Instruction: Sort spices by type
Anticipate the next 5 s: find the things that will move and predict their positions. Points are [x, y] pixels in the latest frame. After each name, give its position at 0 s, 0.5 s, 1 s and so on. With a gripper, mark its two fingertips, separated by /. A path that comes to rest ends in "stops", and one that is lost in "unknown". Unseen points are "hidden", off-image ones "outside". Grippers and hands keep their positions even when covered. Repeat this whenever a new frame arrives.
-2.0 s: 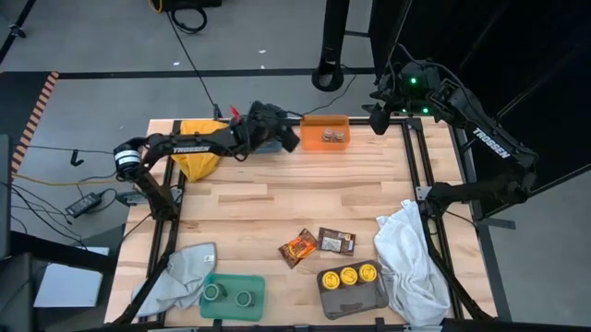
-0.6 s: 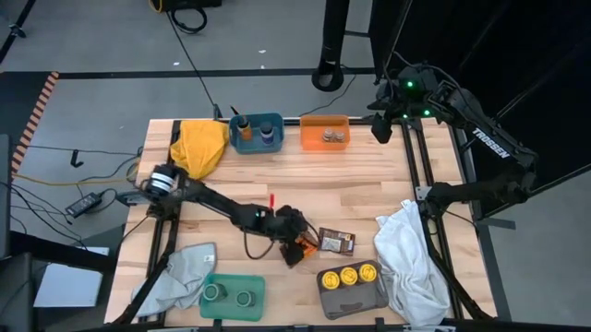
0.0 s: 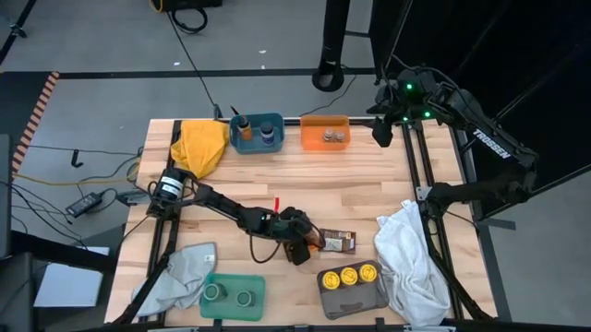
orange spice packet: [306, 243] [306, 220] [307, 178] [307, 125] [313, 117] [315, 120] [315, 124] [316, 128] stops
robot's left gripper: [306, 236]/[309, 245] [310, 225]/[310, 226] [318, 162]/[319, 163] [308, 110]/[309, 111] [314, 108]/[315, 109] [316, 112]/[317, 113] [317, 109]/[319, 111] [316, 106]/[321, 111] [326, 112]/[330, 117] [334, 162]/[333, 169] [337, 209]/[335, 216]

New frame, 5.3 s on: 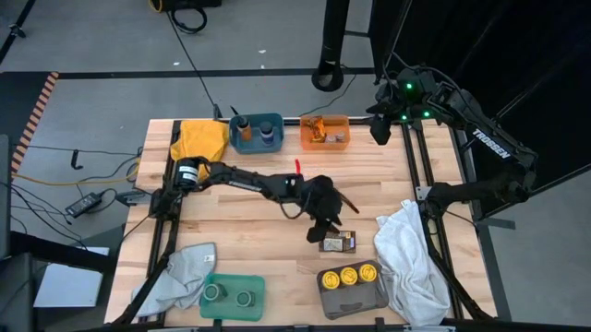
brown spice packet: [337, 241] [337, 241] [338, 241] [338, 241] [340, 237] [352, 212] [361, 160] [340, 130] [326, 115] [325, 114] [318, 119]
robot's left gripper: [341, 223]/[339, 230] [335, 226]/[334, 235] [335, 226]/[332, 242] [333, 230]/[330, 245] [331, 233]/[330, 240] [344, 211]/[345, 213] [352, 162]/[353, 164] [332, 134]/[333, 136] [319, 116]/[320, 118] [318, 117]/[319, 118] [314, 121]/[315, 122]
robot's right gripper: [361, 122]/[366, 112] [360, 124]/[364, 114] [360, 124]/[364, 114] [360, 124]/[364, 114] [360, 124]/[364, 114] [360, 124]/[364, 114] [361, 122]/[365, 112] [363, 119]/[368, 109] [365, 115]/[370, 106] [365, 115]/[371, 105] [363, 110]/[369, 101]

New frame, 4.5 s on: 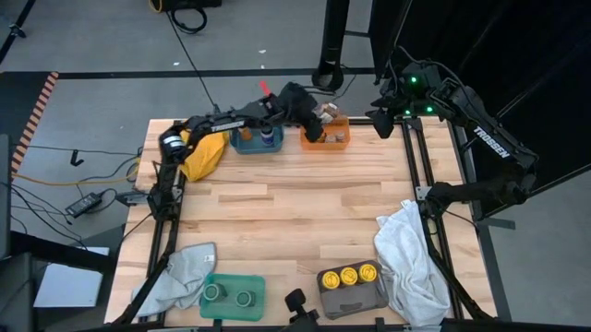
brown spice packet: [325, 114] [318, 119] [313, 123] [314, 126] [320, 131] stops
robot's left gripper: [318, 117]/[319, 118] [314, 121]/[315, 122] [309, 130]/[311, 131] [309, 130]/[311, 131] [310, 126]/[316, 131] [330, 123]/[334, 127] [322, 74]/[324, 81] [251, 60]/[255, 69] [198, 83]/[200, 90] [191, 119]/[193, 125] [204, 136]/[204, 140]
robot's right gripper: [365, 115]/[371, 105] [363, 110]/[369, 101] [362, 108]/[368, 99] [362, 108]/[368, 99] [362, 108]/[368, 99] [363, 108]/[368, 99] [395, 107]/[400, 94] [419, 122]/[425, 110] [409, 134]/[413, 122] [406, 152]/[407, 141] [403, 161]/[403, 154]

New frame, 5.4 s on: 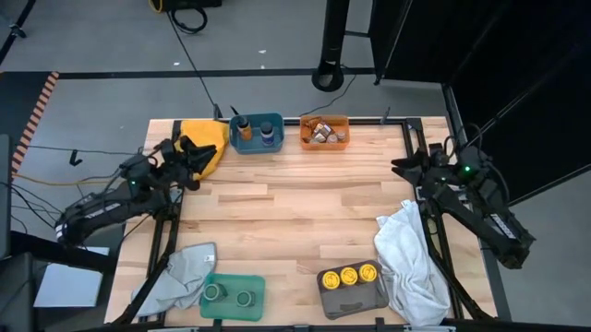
robot's left gripper: [216, 146]/[216, 151] [224, 159]/[224, 162] [225, 164]/[225, 166] [225, 164]/[225, 166] [225, 164]/[225, 166] [227, 169]/[227, 172] [231, 172]/[232, 175] stops
robot's right gripper: [392, 169]/[391, 162] [390, 168]/[389, 161] [388, 170]/[388, 165] [376, 186]/[373, 181] [376, 197]/[371, 187] [374, 203]/[370, 192] stops

